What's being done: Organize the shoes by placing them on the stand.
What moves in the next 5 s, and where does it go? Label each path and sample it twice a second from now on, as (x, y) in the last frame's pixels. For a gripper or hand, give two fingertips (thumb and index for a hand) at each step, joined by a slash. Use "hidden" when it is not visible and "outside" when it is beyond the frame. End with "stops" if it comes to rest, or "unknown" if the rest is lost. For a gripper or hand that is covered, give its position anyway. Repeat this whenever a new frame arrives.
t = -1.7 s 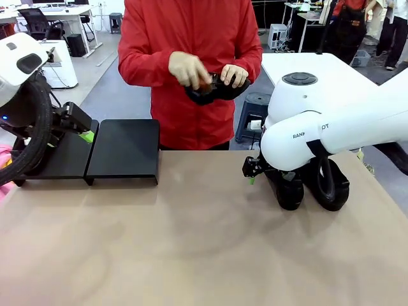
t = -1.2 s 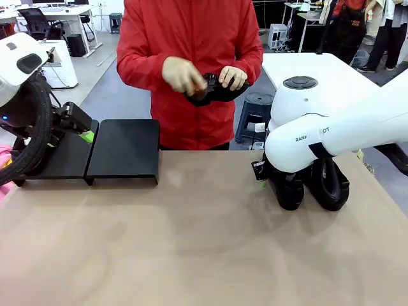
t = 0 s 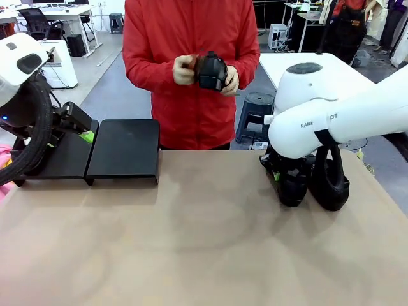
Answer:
black leather shoe with strap: (285, 177) (246, 202) (208, 228) (193, 238) stops
black leather shoe: (212, 71) (214, 72) (215, 73) (228, 68) (231, 68) (226, 66) (237, 68) (237, 69) (237, 71) (237, 77) (242, 79)
wooden shoe brush: (194, 65) (199, 62) (204, 60) (208, 61) (208, 62) (210, 55) (212, 61) (211, 61) (210, 61) (220, 61) (220, 66)
hand on the left: (192, 57)/(193, 61) (199, 54)/(201, 57) (205, 50)/(209, 54) (210, 50)/(216, 53) (208, 52)/(214, 55) (211, 47)/(216, 48) (212, 51)/(218, 54) (213, 50)/(218, 54) (214, 48)/(219, 53) (222, 51)/(229, 51) (223, 56)/(230, 57)
hand on the right: (225, 70)/(226, 84) (228, 69)/(223, 86) (231, 67)/(220, 88) (228, 53)/(221, 86) (237, 64)/(223, 86) (234, 64)/(222, 83) (231, 64)/(221, 85) (236, 66)/(225, 89) (241, 69)/(229, 92) (250, 70)/(239, 94) (234, 64)/(242, 95)
robot's left gripper: (90, 139)/(57, 141) (90, 139)/(57, 141) (90, 139)/(57, 141) (90, 139)/(57, 141) (90, 139)/(57, 141) (90, 139)/(57, 141) (90, 139)/(57, 141) (90, 139)/(57, 141) (137, 184)/(101, 187) (172, 226)/(136, 228) (180, 241)/(147, 241)
robot's right gripper: (278, 178)/(277, 178) (244, 183)/(243, 183) (191, 234)/(189, 234) (183, 244)/(179, 243) (193, 234)/(170, 229) (202, 226)/(166, 217) (201, 230)/(166, 221) (212, 219)/(175, 211) (287, 211)/(249, 200) (293, 216)/(255, 204) (292, 215)/(254, 203)

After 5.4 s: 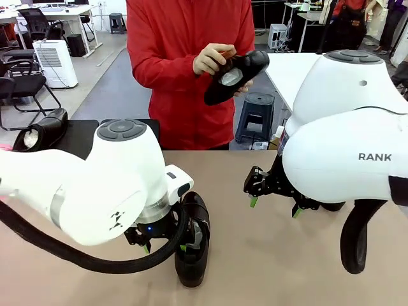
black leather shoe with strap: (193, 239) (191, 227) (189, 214) (187, 201) (104, 142) (83, 131) (78, 131) (72, 132) (71, 134) (71, 136) (71, 139)
black leather shoe: (237, 77) (241, 77) (245, 76) (250, 76) (256, 74) (255, 73) (251, 73) (248, 73) (245, 80) (244, 87) (244, 86)
wooden shoe brush: (224, 58) (222, 62) (220, 66) (219, 70) (213, 77) (212, 77) (213, 75) (213, 74) (218, 76) (220, 79) (205, 83)
hand on the left: (227, 48)/(235, 48) (226, 52)/(233, 52) (225, 56)/(232, 56) (224, 60)/(231, 60) (215, 67)/(223, 69) (213, 67)/(221, 71) (214, 65)/(220, 71) (215, 63)/(219, 71) (221, 65)/(227, 70) (224, 68)/(231, 70) (207, 73)/(213, 79)
hand on the right: (238, 66)/(235, 94) (238, 64)/(239, 94) (238, 63)/(242, 93) (238, 62)/(245, 92) (246, 61)/(250, 91) (246, 63)/(245, 92) (244, 67)/(238, 95) (242, 71)/(230, 97) (244, 69)/(237, 99) (246, 67)/(244, 100) (243, 70)/(240, 99)
robot's left gripper: (184, 249)/(152, 248) (188, 256)/(173, 255) (180, 254)/(179, 254) (167, 211)/(165, 211) (78, 152)/(76, 152) (56, 150)/(54, 150) (59, 152)/(57, 152) (55, 150)/(54, 150) (55, 152)/(54, 152) (55, 153)/(51, 153) (61, 150)/(41, 151)

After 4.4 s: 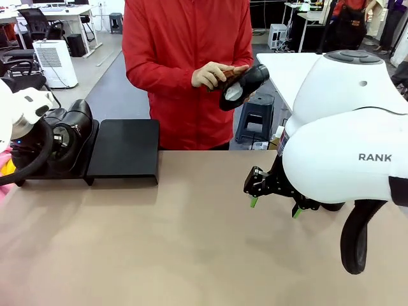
black leather shoe: (244, 87) (244, 86) (244, 86) (245, 86) hidden hidden hidden (355, 180) stops
wooden shoe brush: (223, 78) (208, 82) (193, 87) (177, 92) (188, 95) (200, 99) (200, 101) (201, 103) (192, 98) (179, 95) (165, 99)
hand on the left: (228, 67)/(235, 68) (211, 72)/(216, 77) (194, 77)/(198, 86) (177, 82)/(180, 95) (189, 85)/(190, 99) (201, 89)/(201, 103) (202, 91)/(202, 106) (203, 94)/(203, 109) (193, 89)/(194, 104) (179, 87)/(182, 102) (163, 91)/(165, 106)
hand on the right: (246, 66)/(245, 100) (244, 70)/(241, 99) (241, 73)/(238, 98) (238, 76)/(234, 98) outside outside outside outside (246, 144)/(252, 149) (238, 141)/(243, 145) (230, 142)/(233, 146)
robot's left gripper: (54, 153)/(52, 153) (60, 151)/(43, 152) (68, 141)/(36, 143) (58, 131)/(24, 133) (64, 136)/(30, 139) (64, 125)/(30, 127) (86, 126)/(51, 127) (110, 167)/(80, 167) (112, 170)/(81, 171) stops
robot's right gripper: (292, 215)/(254, 203) (292, 215)/(254, 203) (292, 215)/(254, 203) (292, 215)/(254, 203) (292, 215)/(254, 203) (292, 215)/(254, 203) (292, 215)/(254, 203) (292, 215)/(254, 203) (292, 215)/(254, 203) (308, 188)/(272, 185) (307, 185)/(272, 183)

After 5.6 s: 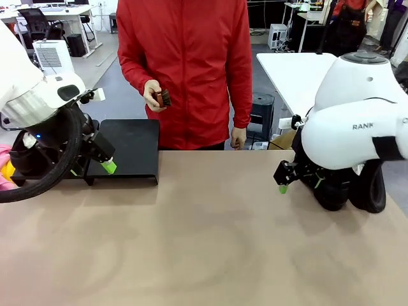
black leather shoe: (322, 180) (322, 180) (322, 180) (322, 180) (322, 180) (322, 180) (322, 180) (322, 180) (321, 179) (309, 170) (293, 165)
hand on the left: (160, 90)/(159, 105) (164, 90)/(162, 105) (166, 90)/(165, 105) (168, 90)/(167, 106) stops
robot's right gripper: (313, 185)/(282, 189) (328, 175)/(300, 180) (344, 170)/(315, 174) (362, 160)/(333, 165) (357, 165)/(333, 169) (353, 168)/(332, 171) (348, 178)/(328, 181) (340, 183)/(332, 184) (338, 183)/(337, 183) (337, 161)/(336, 161) (297, 179)/(295, 179)

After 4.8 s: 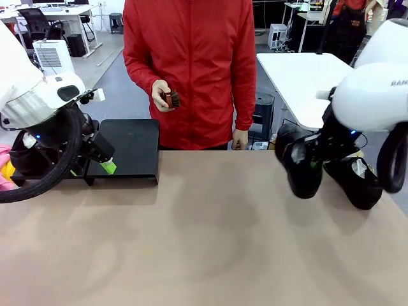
black leather shoe: (298, 161) (285, 172) (256, 181) (219, 206) (203, 219) (203, 221) stops
robot's left gripper: (112, 171)/(81, 172) (112, 171)/(81, 172) (112, 172)/(81, 172) (112, 172)/(82, 172) (112, 172)/(81, 172) (112, 172)/(81, 172) (112, 172)/(81, 172) (112, 172)/(81, 172) (112, 172)/(81, 172) (112, 172)/(81, 172) (175, 189)/(140, 185)
robot's right gripper: (315, 167)/(314, 166) (297, 182)/(295, 182) (288, 184)/(287, 183) (227, 222)/(226, 222) (216, 228)/(214, 228) (217, 231)/(215, 231) (222, 230)/(207, 228) (243, 215)/(210, 211) (240, 219)/(205, 214) (240, 219)/(205, 214) (299, 196)/(266, 182)

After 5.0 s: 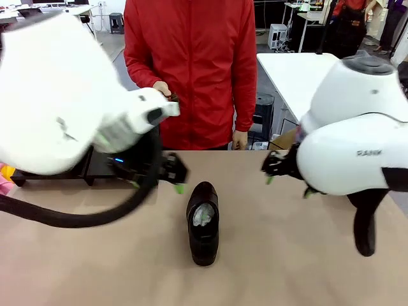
black leather shoe: (203, 223) (203, 223) (203, 223) (203, 223) (203, 223) (203, 223) (204, 223) (207, 221) (192, 196) (122, 143) (104, 130)
robot's left gripper: (175, 189)/(140, 185) (230, 192)/(192, 189) (243, 210)/(205, 212) (243, 221)/(207, 225) (243, 223)/(208, 223) (241, 229)/(210, 228) (230, 231)/(216, 230) (221, 228)/(219, 228) (213, 201)/(211, 201) (124, 147)/(123, 146) (111, 137)/(109, 136)
robot's right gripper: (299, 196)/(266, 182) (309, 197)/(276, 182) stops

